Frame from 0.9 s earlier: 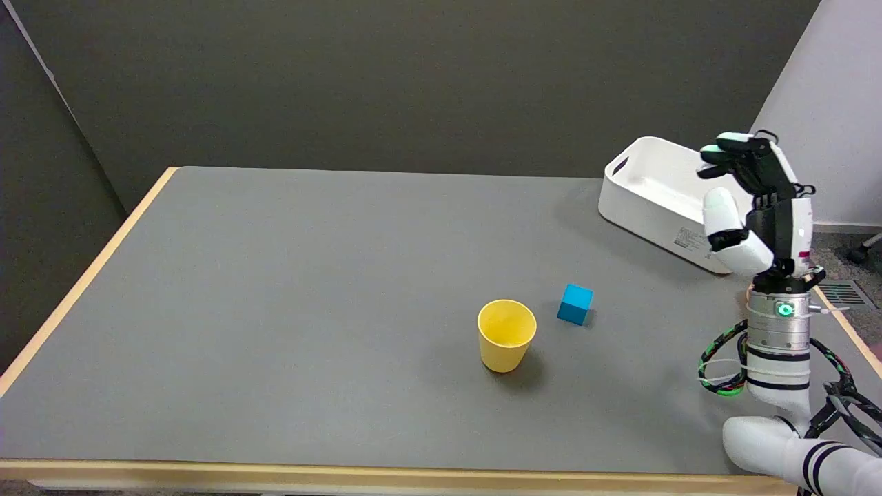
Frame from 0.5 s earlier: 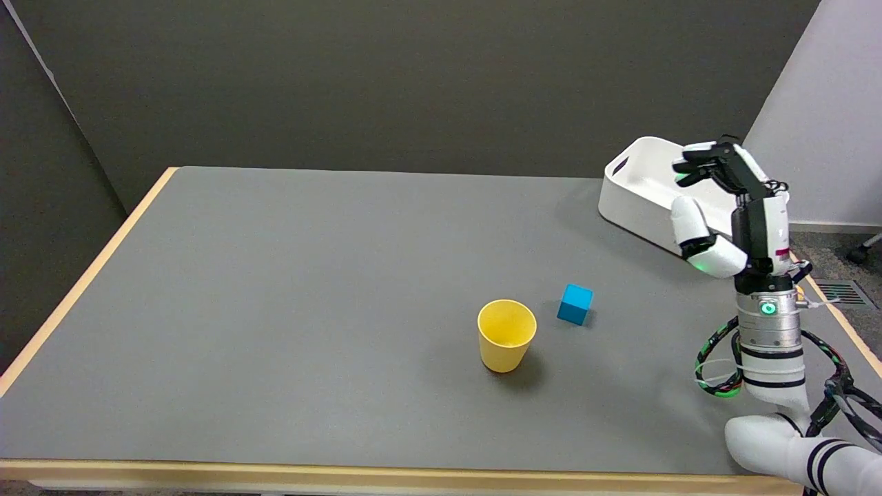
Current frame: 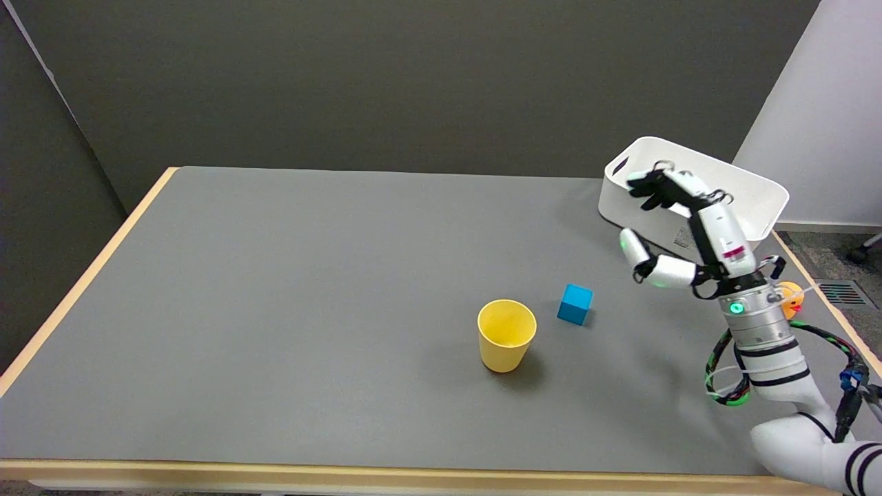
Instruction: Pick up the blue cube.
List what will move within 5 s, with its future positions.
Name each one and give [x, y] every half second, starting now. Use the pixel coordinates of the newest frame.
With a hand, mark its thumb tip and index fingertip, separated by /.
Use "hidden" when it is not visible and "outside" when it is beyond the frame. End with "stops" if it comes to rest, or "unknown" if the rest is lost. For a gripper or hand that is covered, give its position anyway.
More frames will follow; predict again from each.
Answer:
five-fingered robot hand: [624, 233]/[628, 180] [608, 273]/[608, 223] [605, 278]/[607, 224] [603, 283]/[605, 224] [589, 296]/[592, 236] [579, 309]/[582, 250] [578, 316]/[580, 259] [573, 316]/[575, 260] [570, 314]/[569, 259] [574, 314]/[570, 274] [567, 319]/[573, 279]

